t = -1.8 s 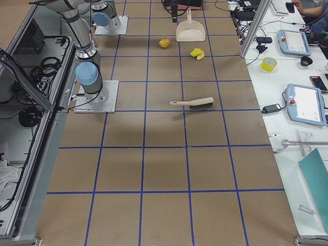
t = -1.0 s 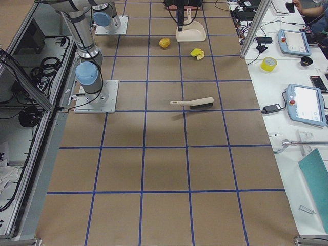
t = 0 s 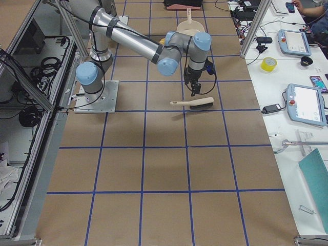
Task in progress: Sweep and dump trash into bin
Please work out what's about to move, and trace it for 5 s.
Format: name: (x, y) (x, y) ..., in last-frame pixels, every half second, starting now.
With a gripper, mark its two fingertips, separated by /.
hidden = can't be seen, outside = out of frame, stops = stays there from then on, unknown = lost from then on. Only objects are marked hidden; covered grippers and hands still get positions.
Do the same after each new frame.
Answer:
beige hand brush: (195, 104) (195, 104) (195, 103) (194, 102) (194, 94) (194, 84) (194, 73) (194, 63) (193, 55) (193, 50) (193, 46)
yellow sponge piece: hidden (195, 52) (195, 52) (195, 52) (195, 52) (195, 52) (195, 52) (196, 52) (196, 50) (196, 46) (195, 41)
robot's left gripper: outside outside outside/(181, 2) (195, 5)/(185, 7) (196, 10)/(186, 10) (195, 12)/(186, 13) (192, 15)/(183, 16) (191, 17)/(184, 17) (189, 17)/(186, 17) stops
robot's right gripper: (187, 82)/(193, 93) (178, 94)/(184, 104) (175, 99)/(180, 109) (176, 103)/(179, 108) (178, 104)/(179, 107) (180, 93)/(181, 96) (179, 74)/(179, 76) (178, 61)/(178, 64) (178, 55)/(178, 57) (179, 52)/(179, 55) (179, 48)/(179, 50)

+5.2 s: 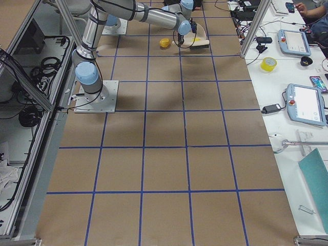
beige hand brush: (193, 44) (193, 38) (192, 32) (191, 32) (190, 39) (189, 42) stops
beige dustpan: (192, 29) (191, 29) (190, 30) (186, 29) (179, 27) (174, 28) (170, 29) stops
yellow sponge piece: (195, 39) (195, 37) (194, 35) (190, 32) (182, 28) (177, 29) (174, 30) stops
pale yellow bread piece: hidden hidden hidden (194, 36) (188, 34) (183, 35) (179, 36) stops
robot's left gripper: (188, 18)/(185, 19) (188, 18)/(185, 18) (188, 18)/(185, 18) (187, 16)/(183, 16) (182, 14)/(178, 14) (175, 14)/(171, 14) (172, 16)/(168, 16) stops
robot's right gripper: (179, 45)/(179, 48) (177, 33)/(177, 36) (176, 28)/(176, 31) (177, 29)/(177, 31) (174, 35)/(173, 38) (171, 41)/(171, 44) stops

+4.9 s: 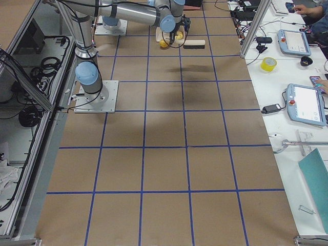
beige hand brush: (189, 44) (189, 44) (189, 44) (189, 44) (189, 44) (190, 44) (192, 47) (194, 51) (189, 55) (180, 55) (164, 50)
robot's right gripper: (171, 42)/(171, 44) (171, 42)/(171, 45) (171, 42)/(171, 44) (171, 42)/(171, 45) (171, 42)/(171, 45) (171, 42)/(171, 44) (171, 42)/(171, 44) (174, 44)/(173, 47) (176, 55)/(176, 58) (157, 50)/(156, 52) (140, 42)/(138, 44)

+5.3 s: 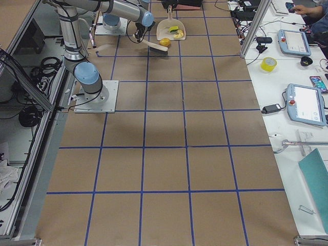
beige hand brush: (155, 46) (160, 40) (165, 34) (171, 31) (181, 41) (192, 51) (201, 62) (204, 81) (206, 101) (205, 103) (204, 104)
beige dustpan: (171, 29) (171, 29) (171, 29) (171, 28) (172, 26) (174, 25) (175, 23) hidden hidden hidden hidden
robot's left gripper: (172, 15)/(168, 15) (172, 15)/(168, 15) (172, 15)/(168, 15) (172, 15)/(168, 15) (172, 15)/(168, 15) (172, 14)/(168, 14) (172, 11)/(168, 11) outside outside outside outside
robot's right gripper: (141, 40)/(139, 42) (149, 35)/(147, 37) (153, 31)/(152, 34) (155, 27)/(154, 30) (158, 30)/(158, 32) (166, 34)/(166, 36) (183, 56)/(183, 58) (188, 84)/(189, 87) (188, 99)/(188, 102) (186, 102)/(187, 105) (186, 102)/(186, 106)

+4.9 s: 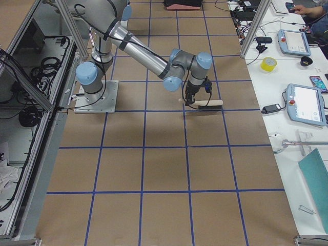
robot's left gripper: outside outside outside outside outside outside outside outside (199, 5)/(196, 6) (197, 13)/(193, 13) (195, 16)/(192, 16)
robot's right gripper: (186, 102)/(186, 106) (186, 100)/(187, 107) (191, 91)/(193, 102) (195, 60)/(197, 71) (185, 27)/(185, 37) (176, 26)/(175, 35) (179, 23)/(179, 34) stops

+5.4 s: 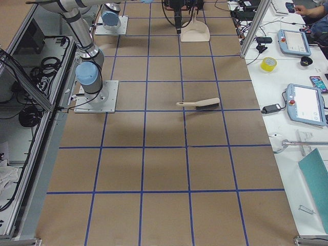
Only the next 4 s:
robot's left gripper: (196, 17)/(190, 17) (198, 12)/(190, 13) (198, 8)/(189, 8) (194, 1)/(185, 3) outside outside stops

